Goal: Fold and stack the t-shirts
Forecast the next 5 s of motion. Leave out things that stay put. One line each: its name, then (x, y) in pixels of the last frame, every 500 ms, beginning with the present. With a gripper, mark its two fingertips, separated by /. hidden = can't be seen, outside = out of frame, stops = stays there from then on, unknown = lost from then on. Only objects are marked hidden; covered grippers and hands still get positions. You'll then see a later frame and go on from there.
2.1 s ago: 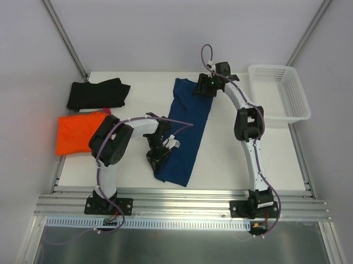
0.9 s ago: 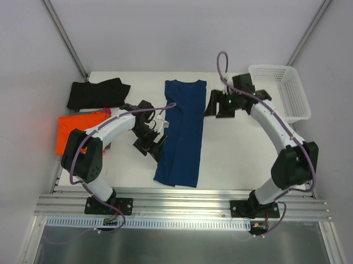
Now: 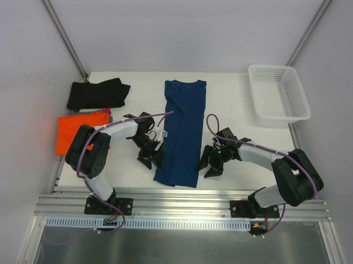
navy blue t-shirt: (182, 133) (182, 133) (182, 133) (182, 133) (182, 131) (183, 127) (185, 120) (188, 114) (189, 111) stops
robot's left gripper: (152, 168)/(161, 170) (154, 170)/(162, 170) (156, 172)/(162, 172) (158, 178)/(162, 177) (158, 177)/(159, 177) (158, 169)/(159, 169) (165, 148)/(165, 148) (171, 132)/(171, 132) (173, 124)/(173, 124) (171, 116)/(172, 116) (159, 112)/(174, 117)
robot's right gripper: (195, 171)/(204, 176) (191, 174)/(199, 179) (191, 181)/(199, 185) (186, 178)/(192, 181) (190, 178)/(190, 178) (193, 158)/(193, 158) (200, 153)/(200, 153) (203, 131)/(203, 131) (205, 121)/(205, 121) (205, 113)/(205, 113) (200, 108)/(210, 113)

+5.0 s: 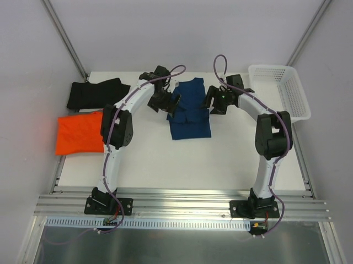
robot's left gripper: (159, 112)/(174, 117) (133, 89)/(152, 94) (128, 94)/(146, 98) (128, 105)/(145, 109) (127, 103)/(145, 107) (128, 103)/(146, 107) (127, 103)/(145, 106) (128, 103)/(146, 107) (151, 128)/(165, 124) (162, 131)/(174, 125) (170, 133)/(180, 128)
robot's right gripper: (200, 108)/(210, 113) (186, 112)/(196, 115) (181, 123)/(190, 126) (181, 88)/(191, 89) (186, 97)/(196, 97) (176, 119)/(186, 120) (180, 110)/(190, 110) (187, 92)/(198, 92) (207, 119)/(216, 123) (205, 124)/(213, 129) (208, 128)/(212, 131)

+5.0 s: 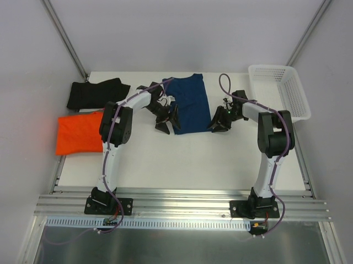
navy blue t-shirt: (188, 104) (188, 104) (186, 106) (184, 105) (182, 101) (181, 97) (179, 91) (179, 90) (178, 90) (175, 103) (176, 104)
robot's left gripper: (170, 133)/(180, 129) (178, 132)/(178, 132) (172, 133)/(173, 133) (168, 122)/(168, 122) (166, 105)/(167, 105) (164, 91)/(164, 91) (164, 84)/(165, 84) (163, 78)/(164, 78) (159, 82)/(159, 82) (159, 107)/(160, 107) (159, 104)/(159, 104)
robot's right gripper: (208, 128)/(212, 131) (209, 130)/(209, 130) (209, 130)/(209, 130) (206, 121)/(206, 121) (200, 96)/(200, 96) (197, 87)/(197, 87) (198, 86)/(198, 86) (199, 84)/(199, 84) (201, 85)/(201, 85) (202, 109)/(202, 109) (198, 88)/(198, 88)

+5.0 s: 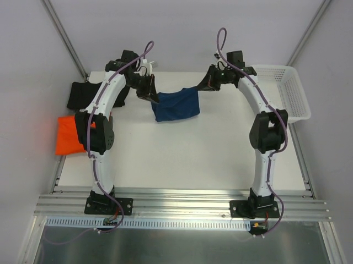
navy blue t-shirt: (176, 104) (172, 105) (171, 98) (171, 98) (171, 98) (170, 100) (175, 108) (177, 109) (177, 111) (153, 118) (121, 126)
robot's left gripper: (158, 102)/(159, 102) (155, 96)/(155, 96) (145, 85)/(158, 85) (139, 89)/(155, 89) (140, 96)/(154, 93) (138, 100)/(152, 97) (141, 99)/(154, 94) (155, 103)/(164, 97) (168, 111)/(169, 111) (150, 109)/(151, 109) (118, 123)/(119, 122)
robot's right gripper: (196, 89)/(196, 89) (193, 90)/(193, 90) (190, 85)/(199, 89) (191, 81)/(200, 85) (178, 89)/(186, 92) (171, 98)/(178, 103) (177, 108)/(184, 115) (178, 110)/(185, 117) (175, 112)/(183, 118) (203, 96)/(212, 102) (207, 95)/(216, 100)

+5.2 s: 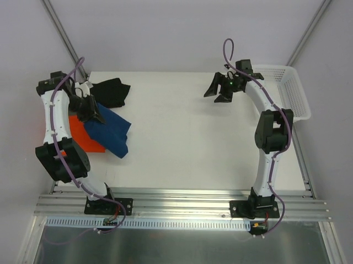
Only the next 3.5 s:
navy blue t-shirt: (108, 129) (91, 118) (87, 123) (84, 132) (83, 137) stops
robot's left gripper: (104, 123)/(106, 123) (79, 107)/(81, 107) (81, 122)/(82, 122) (71, 123)/(72, 123) (61, 124)/(78, 114) (103, 77)/(121, 82) (128, 60)/(146, 61) (115, 68)/(136, 74)
robot's right gripper: (205, 96)/(214, 101) (202, 99)/(211, 104) (199, 100)/(209, 104) (197, 101)/(206, 106) (197, 101)/(207, 105) (207, 92)/(220, 95) (243, 77)/(265, 78) (253, 101)/(277, 102)

